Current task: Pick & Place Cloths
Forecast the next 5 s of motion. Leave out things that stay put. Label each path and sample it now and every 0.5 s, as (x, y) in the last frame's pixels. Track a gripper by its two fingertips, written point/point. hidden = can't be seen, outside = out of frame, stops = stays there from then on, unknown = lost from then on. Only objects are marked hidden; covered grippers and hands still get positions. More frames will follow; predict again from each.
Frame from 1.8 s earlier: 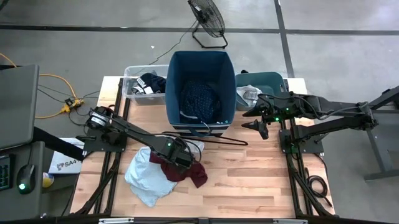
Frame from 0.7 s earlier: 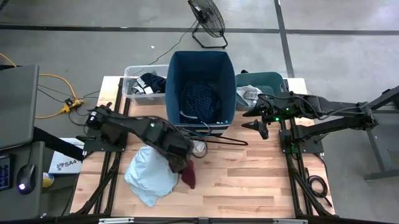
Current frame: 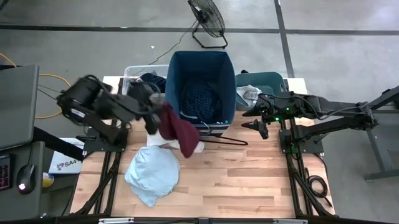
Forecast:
maroon cloth: (178, 129) (166, 96) (143, 68) (146, 66) (142, 64) (121, 61) (136, 65) (150, 68) (149, 75) (149, 80) (149, 81)
robot's left gripper: (166, 108)/(166, 108) (154, 66)/(154, 66) (139, 42)/(139, 42) (135, 36)/(135, 36) (121, 32)/(121, 32) (126, 37)/(126, 37) (139, 41)/(139, 41) (140, 44)/(140, 44) (142, 71)/(142, 71) (149, 83)/(149, 83) (153, 85)/(155, 85)

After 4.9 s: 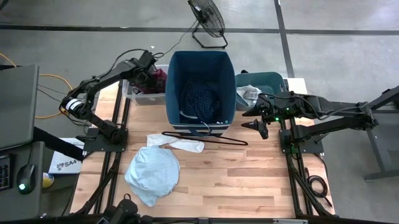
robot's left gripper: (153, 87)/(155, 87) (147, 71)/(154, 72) (155, 73)/(156, 73) (154, 88)/(154, 88) (151, 80)/(153, 80) (149, 86)/(154, 88) (150, 107)/(153, 110) (148, 129)/(150, 131) (149, 149)/(152, 151) (169, 164)/(171, 167) (160, 164)/(162, 167)

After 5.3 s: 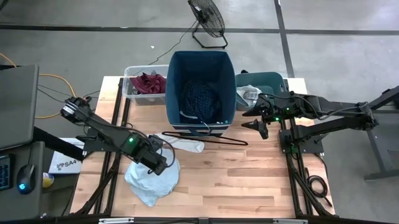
light blue towel: (152, 175) (152, 175) (152, 175) (154, 179) (153, 180) (158, 179) (163, 178) (168, 177) (183, 176) (182, 178) (173, 174)
robot's left gripper: (152, 156)/(156, 160) (146, 159)/(158, 165) (147, 161)/(160, 168) (148, 162)/(159, 169) (151, 161)/(157, 165) (153, 162)/(156, 164) (157, 163)/(160, 165) (169, 167)/(170, 170) (183, 166)/(182, 170) (175, 169)/(171, 174) (178, 150)/(177, 155)

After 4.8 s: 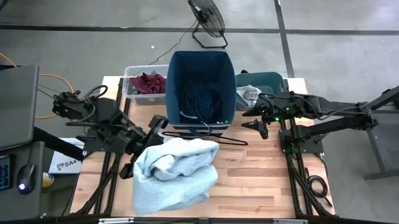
light blue towel: (174, 175) (172, 172) (170, 170) (173, 143) (180, 112) (197, 77) (202, 75) (201, 84) (197, 91) (198, 96) (204, 98)
robot's left gripper: (171, 166)/(168, 171) (185, 135)/(185, 140) (160, 157)/(160, 162) (169, 120)/(170, 127) (174, 81)/(177, 87) (185, 54)/(188, 58) (195, 57)/(197, 60) (196, 71)/(197, 74) (195, 78)/(196, 81) (197, 84)/(197, 87) (195, 80)/(197, 90)

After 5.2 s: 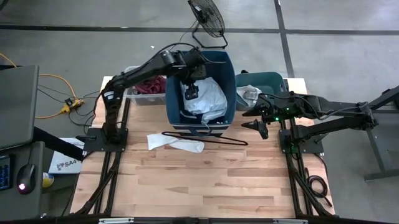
robot's left gripper: (196, 80)/(198, 91) (191, 92)/(192, 103) (182, 110)/(182, 122) (174, 119)/(175, 132) (155, 127)/(160, 137) (148, 136)/(156, 142) (147, 138)/(154, 144) (147, 141)/(155, 147) (148, 144)/(150, 146) (149, 150)/(149, 150) (162, 153)/(162, 153)

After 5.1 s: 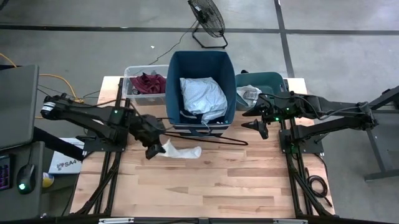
white sock: (178, 151) (176, 147) (187, 141) (196, 132) (201, 121) (205, 109) (209, 106) (212, 107) (216, 109) (226, 101) (234, 95)
robot's left gripper: (164, 152)/(164, 152) (172, 147)/(172, 147) (187, 144)/(187, 144) (197, 132)/(197, 132) (200, 114)/(200, 114) (203, 95)/(203, 95) (216, 92)/(216, 92) (217, 94)/(217, 94) (217, 95)/(217, 95) (217, 91)/(217, 99) (206, 82)/(204, 96)
robot's right gripper: (241, 125)/(242, 116) (241, 124)/(241, 113) (241, 124)/(241, 113) (232, 129)/(230, 116) (219, 131)/(219, 119) (217, 122)/(219, 108) (214, 109)/(218, 98) (212, 109)/(213, 104) (213, 108)/(213, 108) (218, 103)/(218, 103) (242, 83)/(242, 83)

